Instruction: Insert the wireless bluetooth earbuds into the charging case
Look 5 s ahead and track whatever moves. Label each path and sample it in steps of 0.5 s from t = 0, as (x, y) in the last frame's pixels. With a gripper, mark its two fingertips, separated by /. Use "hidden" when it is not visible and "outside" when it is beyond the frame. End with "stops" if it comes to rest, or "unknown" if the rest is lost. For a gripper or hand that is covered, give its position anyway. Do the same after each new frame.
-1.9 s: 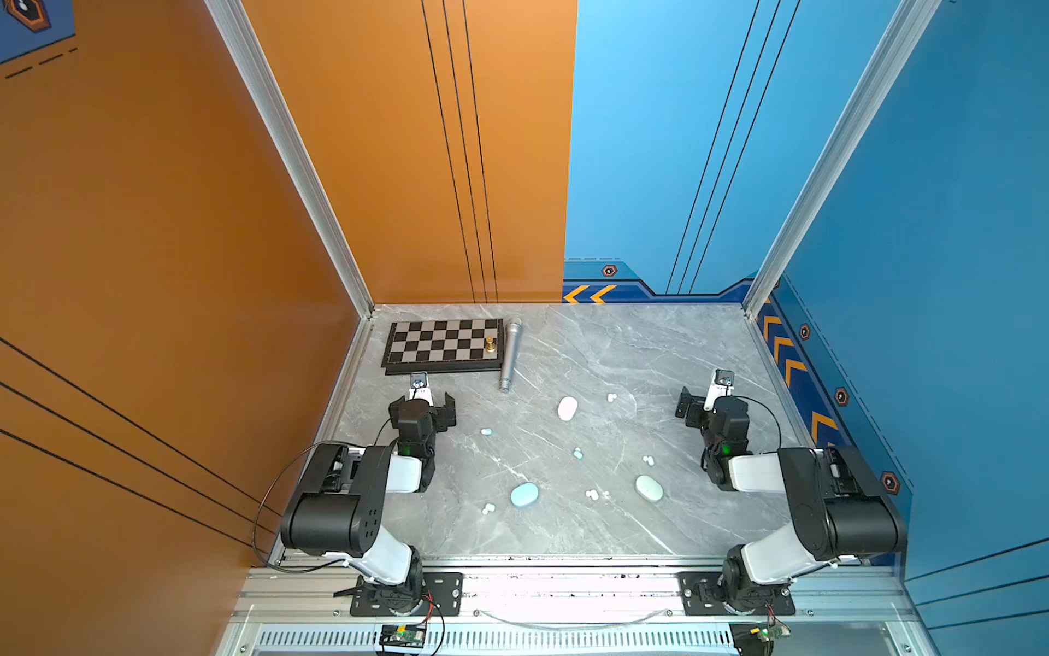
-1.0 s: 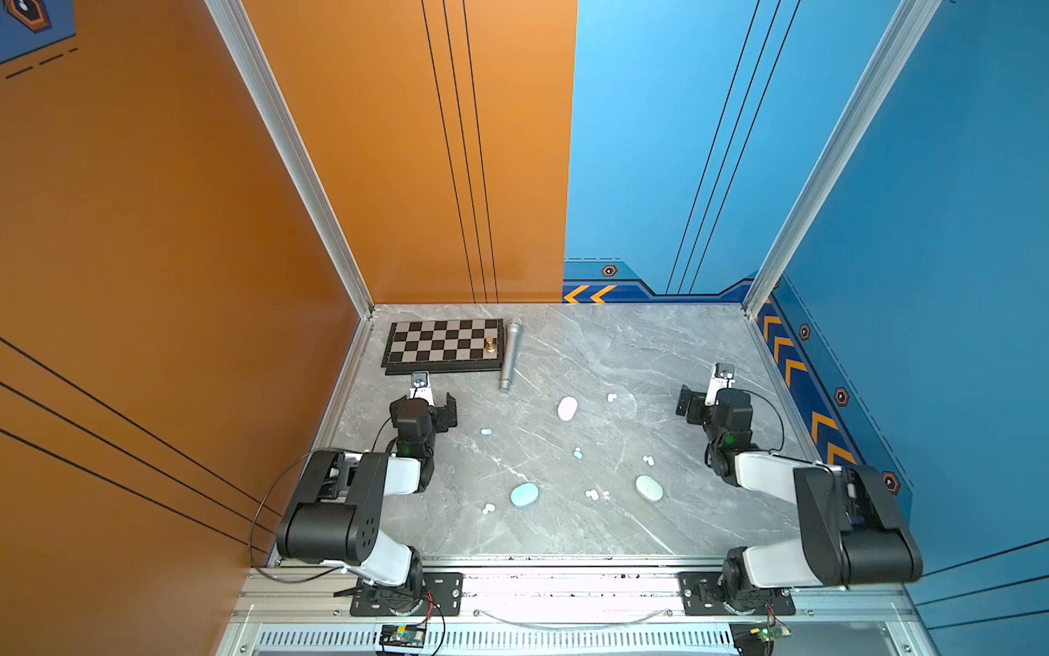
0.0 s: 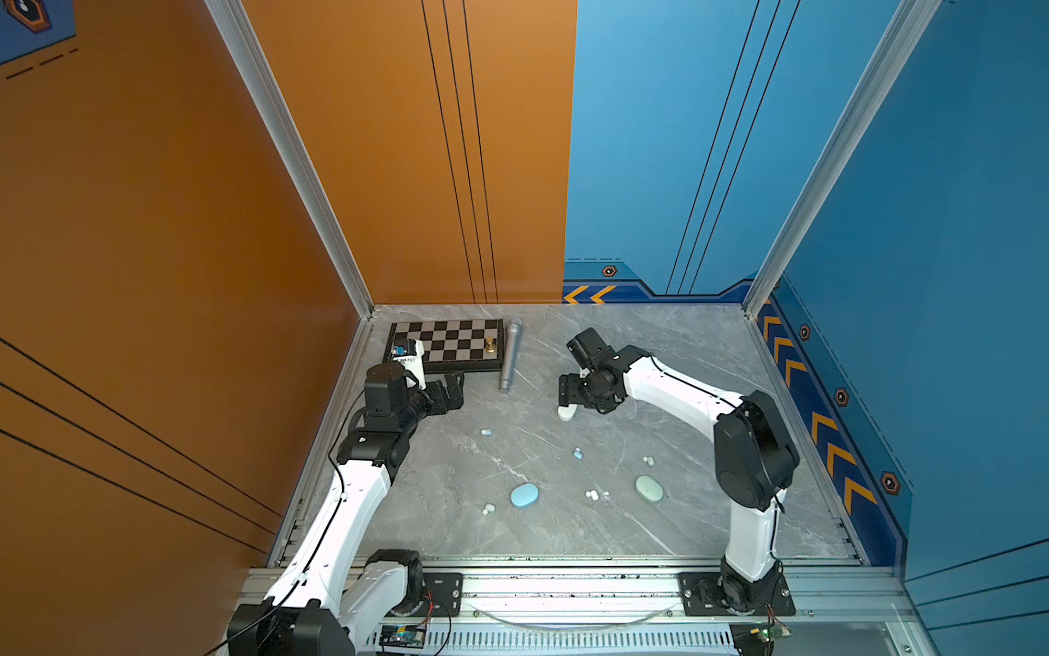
white charging case: (567, 408) hidden hidden hidden hidden hidden (577, 417) (575, 413) (570, 404) (576, 408) (593, 425)
robot's left gripper: (422, 379)/(462, 375) (451, 389)/(490, 394) (456, 390)/(495, 397) (461, 392)/(500, 402) (460, 390)/(498, 404) (461, 392)/(499, 406) (463, 392)/(500, 407) (464, 393)/(501, 408) (490, 391)/(520, 415) (536, 402)/(548, 429) (570, 435)/(574, 467)
robot's right gripper: (561, 398)/(593, 401) (554, 415)/(577, 418) (559, 411)/(576, 413) (572, 429)/(591, 421) (571, 412)/(598, 404) (566, 423)/(590, 416) (571, 420)/(590, 415) (572, 421)/(586, 416) (567, 403)/(578, 397) (582, 421)/(587, 408) (601, 440)/(602, 422)

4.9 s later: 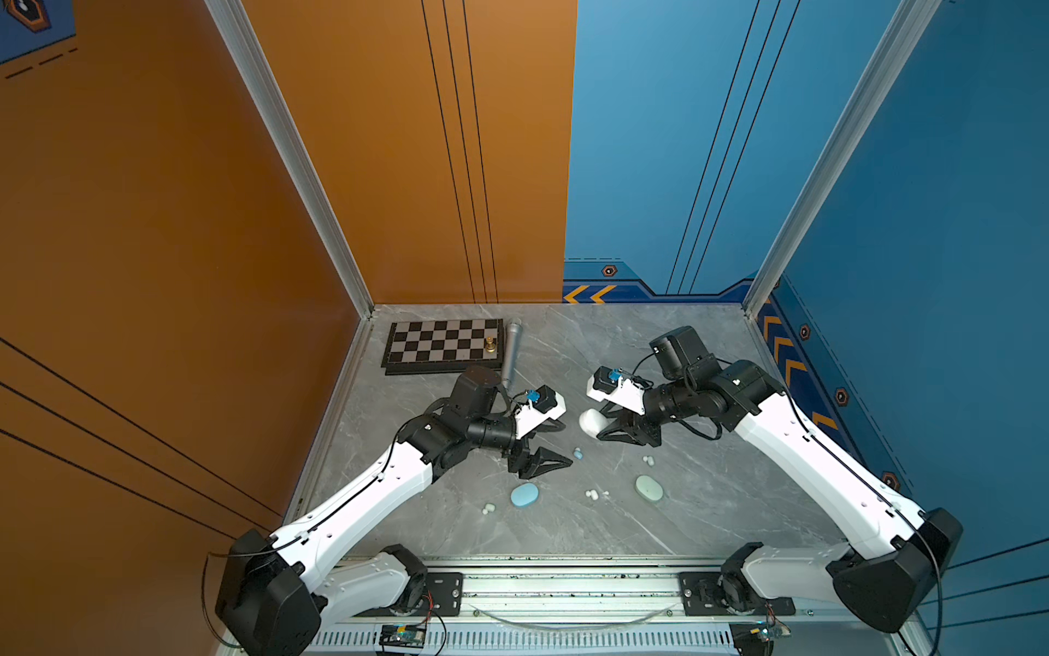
robot's left gripper: (564, 429)/(570, 462) (580, 422)/(584, 452) (588, 426)/(590, 446) (587, 425)/(590, 448) (589, 429)/(590, 448) (587, 426)/(589, 445) (587, 419)/(590, 438) (585, 413)/(589, 432) (583, 414)/(587, 433) (587, 410)/(591, 428) (592, 406)/(596, 424)
robot's right gripper: (599, 435)/(600, 417) (604, 455)/(604, 436) (598, 447)/(599, 429) (596, 447)/(597, 429) (594, 448)/(595, 430) (593, 446)/(594, 428) (594, 439)/(599, 418) (595, 431)/(600, 412) (597, 419)/(605, 399) (600, 407)/(607, 394) (604, 403)/(606, 399)

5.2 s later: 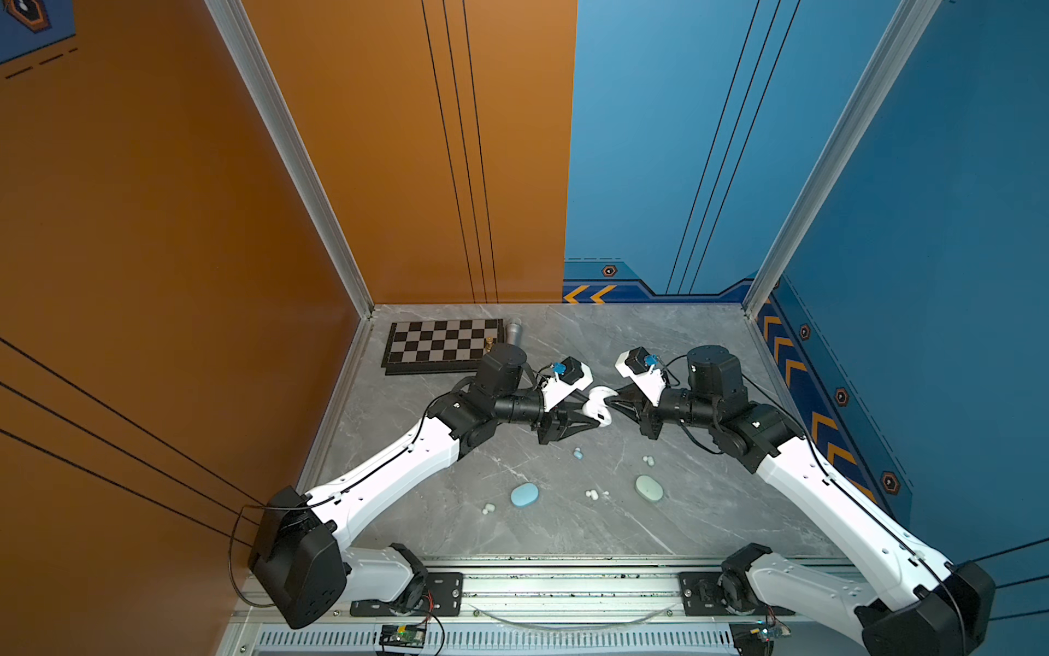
white charging case: (598, 405) (600, 403) (601, 401) (601, 398) (599, 394) (590, 391) (576, 390) (561, 389) stops
robot's left gripper: (593, 405)/(598, 423) (589, 385)/(600, 414) (600, 372)/(607, 397) (604, 382)/(606, 389) (601, 381)/(603, 385) (584, 366)/(587, 369) (559, 369)/(561, 371) (546, 380)/(549, 381) stops
robot's right gripper: (606, 400)/(608, 397) (613, 391)/(615, 388) (613, 390)/(615, 387) (610, 392)/(612, 389) (610, 394)/(617, 384) (652, 350)/(669, 350) (615, 385)/(634, 388) (596, 413)/(616, 416) (595, 405)/(614, 409) (589, 394)/(607, 398) (593, 371)/(607, 375)

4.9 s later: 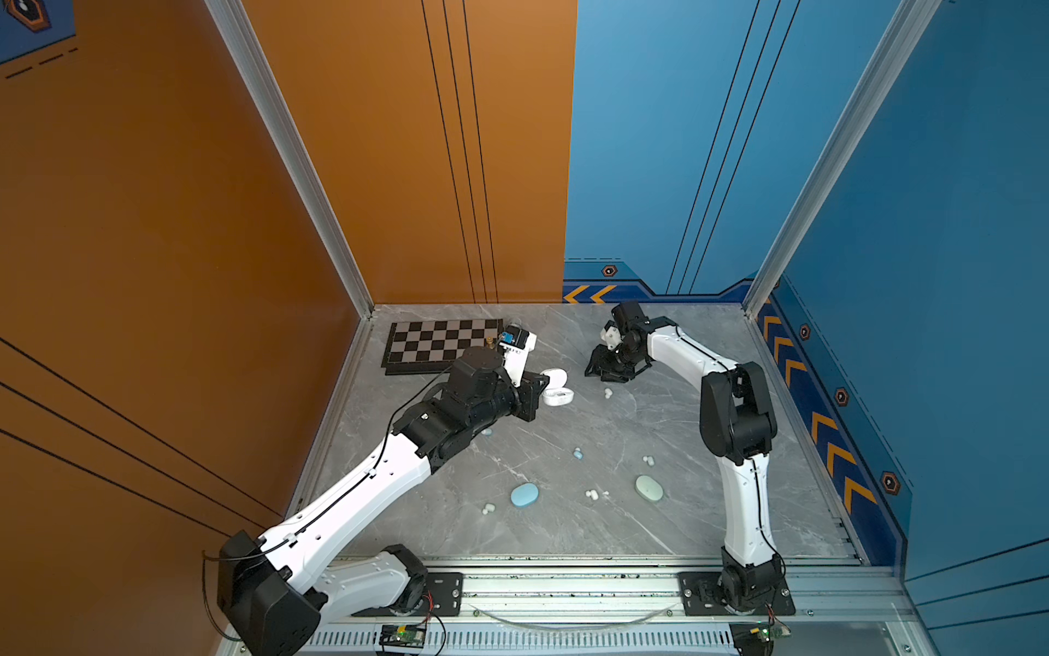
white charging case: (556, 389) (558, 387) (561, 386) (562, 385) (558, 397) (563, 387) (572, 374) (579, 372) stops
white earbud: (608, 394) (608, 394) (608, 394) (606, 394) (604, 391) (597, 380) (588, 374) stops
robot's left gripper: (545, 378)/(548, 380) (547, 379)/(550, 380) (552, 376)/(555, 377) (552, 375)/(555, 377) (549, 382)/(552, 383) (553, 372)/(555, 374) (563, 361)/(566, 364) (571, 360)/(574, 363) stops
robot's right gripper: (586, 373)/(602, 378) (605, 378)/(618, 381) (603, 389)/(614, 391) (603, 392)/(610, 392) (603, 390)/(608, 390) (598, 370)/(602, 371) (589, 370)/(593, 372) stops

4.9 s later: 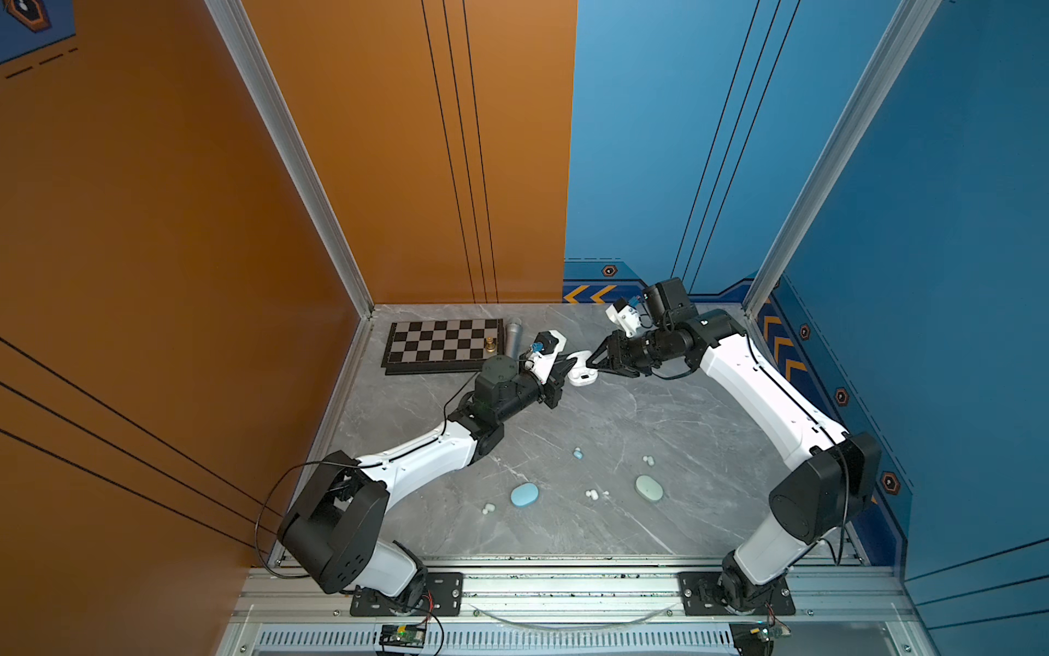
white charging case: (582, 369) (582, 370) (556, 372) (530, 379) (523, 387) stops
white earbud: (587, 371) (585, 373) (559, 377) (533, 383) (526, 391) stops
white earbud: (592, 494) (592, 494) (592, 494) (592, 494) hidden hidden hidden hidden hidden hidden (611, 441)
robot's left gripper: (573, 357)/(576, 359) (573, 356)/(576, 359) (549, 354)/(552, 356) (515, 371)/(518, 373) stops
robot's right gripper: (586, 365)/(596, 368) (586, 360)/(595, 364) (609, 375)/(620, 376) (597, 492)/(607, 477) (586, 494)/(595, 477) (589, 502)/(597, 483) (592, 500)/(598, 486) (594, 493)/(596, 488) (609, 452)/(612, 448) (611, 445)/(617, 437) (609, 404)/(627, 398)

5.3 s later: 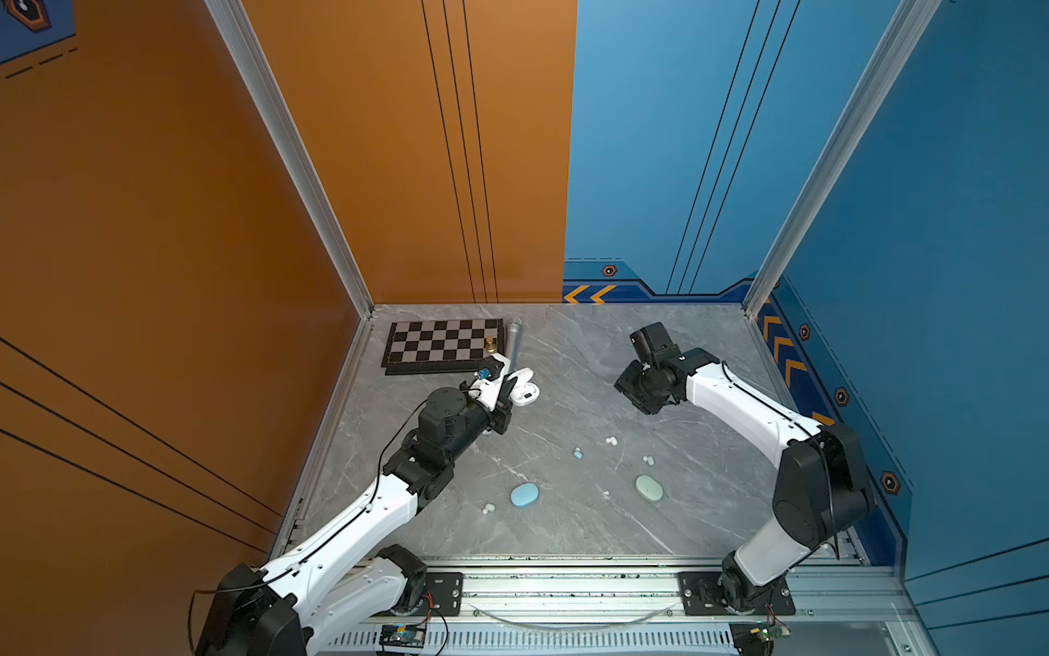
robot's right gripper: (617, 388)/(633, 401) (598, 420)/(606, 442) (597, 430)/(604, 450) (605, 423)/(611, 443) (617, 421)/(627, 438) stops

